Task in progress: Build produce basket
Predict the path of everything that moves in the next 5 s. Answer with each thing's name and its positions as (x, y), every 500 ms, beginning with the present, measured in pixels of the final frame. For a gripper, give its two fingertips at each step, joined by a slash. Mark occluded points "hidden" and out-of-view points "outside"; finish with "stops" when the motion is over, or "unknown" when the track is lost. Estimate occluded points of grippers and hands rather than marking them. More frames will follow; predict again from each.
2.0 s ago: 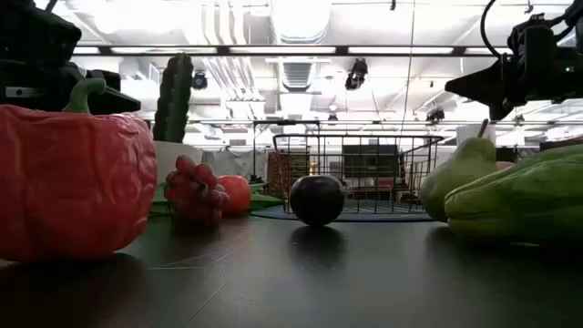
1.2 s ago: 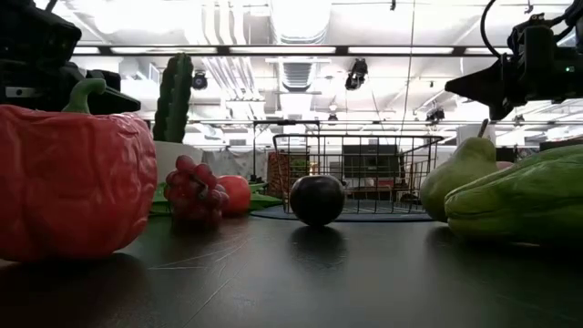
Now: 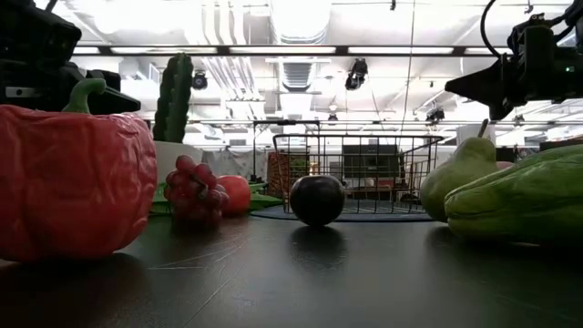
left gripper: (140, 106)/(139, 102) (140, 106)/(139, 102) (143, 67)/(141, 63) outside outside outside outside outside outside outside outside
right gripper: (445, 86)/(445, 89) (445, 86)/(445, 89) (445, 84)/(445, 87) (446, 77)/(446, 80) (450, 45)/(450, 49) (454, 15)/(452, 20) outside outside outside outside outside

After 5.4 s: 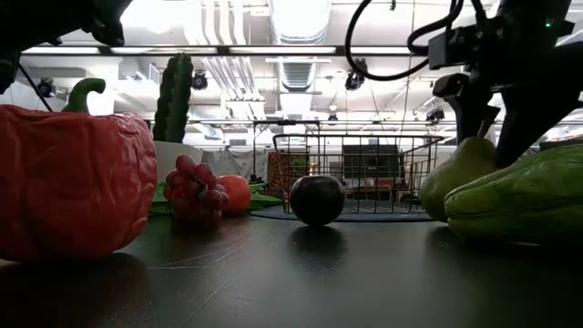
green pear: (461, 180) (433, 142) (405, 104) (374, 125) (343, 160) (318, 188) stops
right gripper: (495, 175)/(466, 166) (461, 127)/(441, 119) (428, 79)/(416, 73) (390, 101)/(382, 96) (351, 140)/(346, 136) (321, 168)/(318, 165) (327, 152)/(321, 148) (333, 135)/(325, 131) (331, 101)/(324, 91) (328, 52)/(325, 41) (341, 40)/(340, 38)

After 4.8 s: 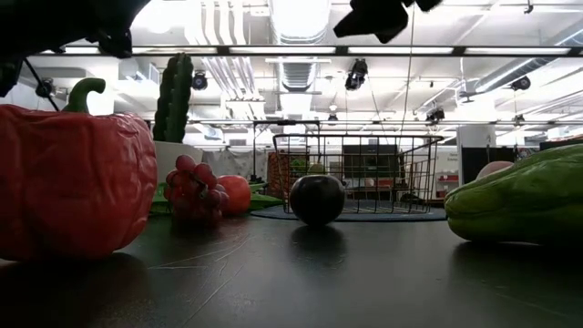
corn in green husk: (206, 200) (206, 200) (206, 200) (206, 200) (206, 200) (206, 200) (207, 200) (207, 200) (213, 187) (241, 126) (269, 64)
left gripper: outside (197, 25)/(194, 26) (162, 124)/(166, 122) (152, 166)/(163, 161) (152, 186)/(169, 181) (152, 203)/(173, 197) (157, 205)/(175, 200) (161, 208)/(176, 202) (173, 197)/(185, 192) (216, 132)/(222, 131) (258, 68)/(258, 70)
right gripper: (335, 33)/(333, 29) (349, 48)/(349, 50) (366, 43)/(367, 47) (372, 44)/(372, 49) (374, 49)/(375, 53) (375, 52)/(376, 57) (375, 53)/(376, 57) (375, 53)/(376, 58) (375, 54)/(376, 58) outside outside

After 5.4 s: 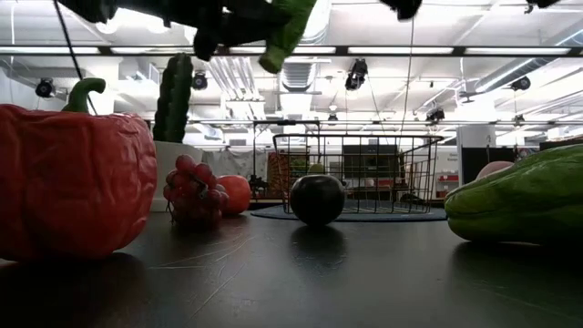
corn in green husk: (291, 15) (317, 13) (321, 12) (321, 9) (324, 11) (340, 25) (367, 63) (386, 119) (386, 139) (381, 150) (375, 160)
left gripper: (291, 16)/(288, 22) (316, 13)/(311, 22) (318, 11)/(312, 21) (321, 4)/(315, 15) (317, 2)/(308, 19) (303, 1)/(289, 24) (289, 3)/(277, 23) (289, 4)/(276, 25) (289, 11)/(276, 32) (288, 18)/(276, 40) (288, 26)/(276, 48)
right gripper: outside outside outside outside outside outside (356, 48)/(356, 46) (363, 87)/(368, 94) (369, 94)/(370, 97) (376, 94)/(371, 87) (382, 93)/(372, 78)

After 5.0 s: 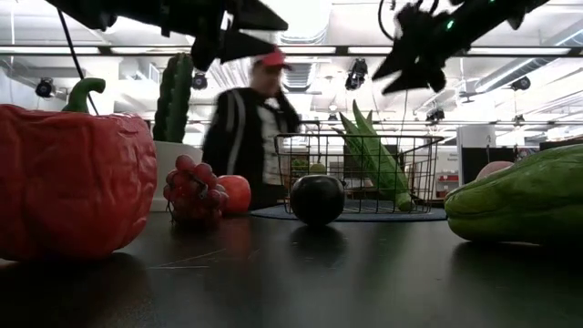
red tomato: (230, 195) (230, 195) (230, 195) (230, 195) (230, 195) (230, 195) (237, 180) (274, 106) (338, 90) (359, 126) (368, 173)
left gripper: (288, 26)/(276, 48) (268, 77)/(261, 88) (248, 128)/(246, 127) (239, 154)/(240, 149) (237, 165)/(239, 160) (237, 183)/(239, 179) (243, 181)/(244, 177) (280, 96)/(278, 96) (348, 80)/(342, 82) (363, 106)/(350, 106) (363, 139)/(341, 136)
right gripper: (382, 93)/(372, 78) (393, 75)/(389, 68) (404, 58)/(406, 59) (409, 53)/(412, 57) (408, 58)/(412, 61) (410, 62)/(414, 66) (411, 59)/(415, 63) (418, 47)/(421, 51) (428, 33)/(431, 37) stops

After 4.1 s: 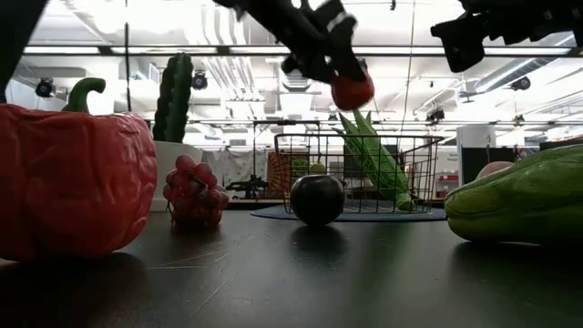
red tomato: (353, 89) (361, 136) (370, 182) (372, 191) stops
green chayote squash: (527, 197) (527, 197) (527, 197) (527, 197) (527, 197) (527, 197) (527, 197) (527, 197) (525, 196) (517, 186) (481, 80)
left gripper: (363, 80)/(356, 82) (363, 113)/(348, 112) (363, 146)/(340, 142) (365, 118)/(350, 117) (370, 50)/(353, 60) (362, 32)/(347, 42) (352, 23)/(338, 31) (342, 15)/(330, 19) outside outside outside
right gripper: (430, 30)/(434, 34) (430, 31)/(434, 35) (431, 33)/(434, 36) (432, 41)/(435, 45) (423, 55)/(428, 58) (458, 71)/(451, 66) (504, 90)/(481, 73) (550, 108)/(512, 80) (558, 163)/(530, 141) (565, 190)/(535, 179) (529, 79)/(497, 76)

